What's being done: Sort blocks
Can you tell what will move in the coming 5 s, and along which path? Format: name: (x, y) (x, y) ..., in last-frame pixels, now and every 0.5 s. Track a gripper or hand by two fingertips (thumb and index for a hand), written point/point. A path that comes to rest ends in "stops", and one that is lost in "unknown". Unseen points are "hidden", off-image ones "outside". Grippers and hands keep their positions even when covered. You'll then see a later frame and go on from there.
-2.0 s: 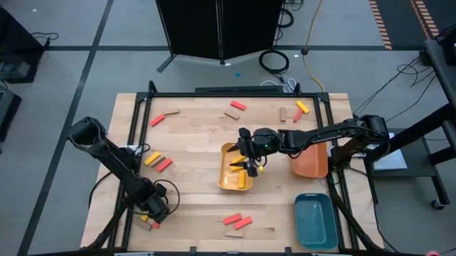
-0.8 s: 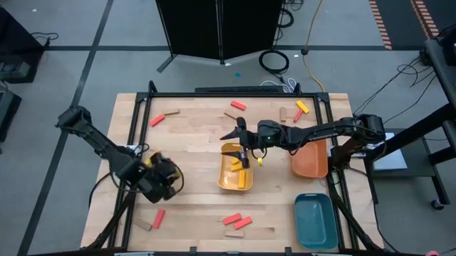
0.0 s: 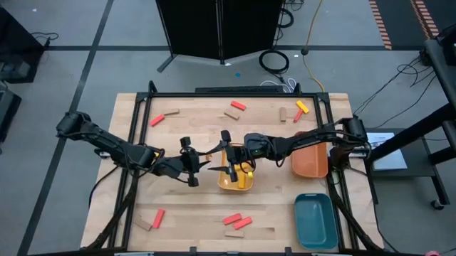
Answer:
yellow block: (208, 157) (211, 162) (213, 160) (217, 155) (230, 158) (234, 161) (235, 161) (236, 160) stops
robot's left gripper: (210, 155)/(211, 160) (213, 159)/(214, 164) (214, 158)/(215, 163) (204, 152)/(206, 163) (171, 155)/(175, 164) (159, 154)/(164, 163) (151, 147)/(157, 154) (149, 147)/(154, 155) (154, 150)/(159, 157) (151, 153)/(157, 159) (147, 158)/(152, 164)
robot's right gripper: (207, 167)/(205, 153) (207, 168)/(205, 154) (206, 162)/(206, 154) (212, 153)/(212, 148) (225, 161)/(225, 155) (230, 165)/(231, 154) (230, 166)/(230, 155) (233, 168)/(233, 156) (237, 168)/(236, 157) (240, 169)/(239, 157) (242, 170)/(242, 159)

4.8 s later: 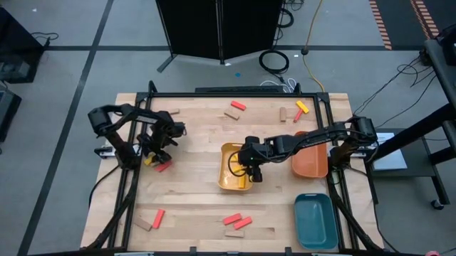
yellow block: (152, 158) (152, 158) (154, 156) (167, 149) (192, 142) (207, 151) (211, 151) (214, 151) (214, 150) (223, 156) (235, 165)
robot's left gripper: (146, 157)/(152, 163) (148, 158)/(153, 163) (151, 158)/(154, 161) (164, 146)/(166, 149) (196, 143)/(197, 146) (210, 151)/(210, 155) (216, 152)/(216, 156) (217, 150)/(216, 155) (217, 147)/(218, 154) (204, 145)/(205, 154) (199, 144)/(201, 154)
robot's right gripper: (243, 170)/(242, 159) (242, 171)/(242, 160) (241, 171)/(241, 159) (241, 170)/(241, 159) (233, 166)/(233, 155) (218, 162)/(218, 149) (212, 158)/(212, 145) (210, 156)/(211, 144) (210, 152)/(210, 147) (215, 155)/(215, 150) (230, 165)/(230, 159)

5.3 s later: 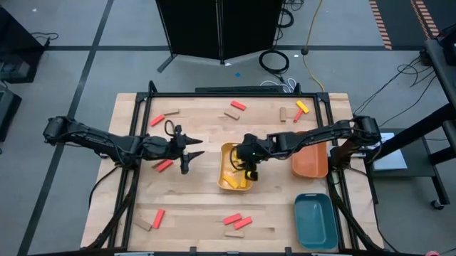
human hand: outside outside outside outside outside outside (322, 250)/(333, 243) (317, 246)/(329, 239) (316, 244)/(328, 236) (315, 243)/(326, 235) (310, 243)/(321, 235)
robot's left gripper: (203, 142)/(205, 151) (203, 136)/(205, 146) (207, 128)/(209, 138) (209, 132)/(210, 142) (211, 125)/(213, 135) (229, 124)/(230, 132) (231, 124)/(232, 133) (230, 126)/(231, 134) (230, 126)/(230, 135) stops
robot's right gripper: (237, 164)/(237, 158) (271, 123)/(274, 119) (290, 99)/(294, 96) (296, 99)/(300, 96) (293, 94)/(298, 91) (299, 99)/(304, 97) (302, 102)/(302, 102) (301, 106)/(301, 106) (304, 102)/(304, 102) (302, 105)/(302, 105) (297, 106)/(297, 106)

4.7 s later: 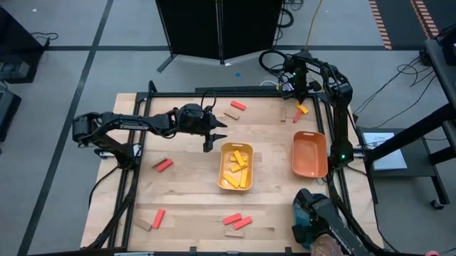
yellow block: (301, 108) (297, 108) (295, 108) (296, 109) (291, 107) (285, 104) (284, 103) (284, 103) (281, 105) (274, 106) (273, 106)
human hand: (313, 242)/(325, 235) (306, 244)/(318, 235) (304, 245)/(316, 236) (305, 246)/(316, 237) (299, 245)/(310, 237) (292, 245)/(303, 237) (291, 243)/(302, 235) (288, 244)/(299, 236) (283, 248)/(294, 242) (279, 251)/(288, 245) outside
robot's right gripper: (301, 104)/(301, 104) (292, 104)/(292, 104) (294, 103)/(294, 103) (296, 106)/(296, 106) (288, 104)/(288, 104) (274, 103)/(274, 103) (281, 98)/(281, 98) (281, 101)/(281, 101) (276, 104)/(276, 104) (271, 102)/(271, 102) (258, 97)/(258, 97)

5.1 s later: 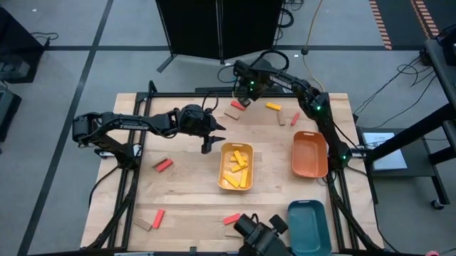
yellow block: (273, 106) (273, 106) (273, 106) (273, 106) (273, 106) (276, 102) (276, 104) (276, 105) (275, 106) (265, 107) (246, 122)
human hand: outside outside outside (289, 246)/(299, 250) (296, 236)/(309, 242) (294, 233)/(306, 238) (296, 231)/(306, 236) (296, 230)/(306, 236) (292, 236)/(301, 238) (286, 236)/(296, 238) outside
robot's left gripper: (225, 130)/(225, 139) (213, 141)/(213, 149) (213, 140)/(213, 148) (215, 139)/(215, 147) (216, 138)/(216, 146) (219, 136)/(219, 144) (219, 136)/(218, 145) (219, 136)/(219, 144) (219, 136)/(219, 145) (209, 128)/(209, 137) (203, 114)/(205, 122)
robot's right gripper: (257, 99)/(257, 99) (275, 94)/(275, 94) (266, 104)/(268, 103) (261, 110)/(262, 107) (266, 111)/(269, 103) (265, 109)/(269, 100) (270, 104)/(275, 96) (272, 108)/(275, 100) (271, 109)/(272, 106) (261, 105)/(262, 102) (241, 124)/(240, 122)

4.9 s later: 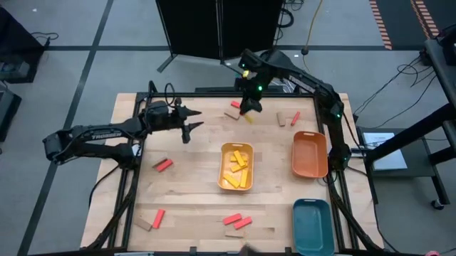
yellow block: (247, 117) (240, 139) (232, 161) (229, 168) stops
robot's left gripper: (202, 114)/(204, 123) (205, 122)/(205, 131) (201, 124)/(201, 133) (201, 121)/(202, 130) (200, 125)/(201, 133) (194, 142)/(196, 148) (164, 149)/(170, 154) (155, 156)/(160, 162) stops
robot's right gripper: (241, 114)/(241, 112) (230, 171)/(227, 167) (229, 171)/(228, 167) (234, 165)/(233, 158) (250, 165)/(248, 156) (250, 151)/(249, 143) (247, 142)/(246, 133) (250, 145)/(249, 136) stops

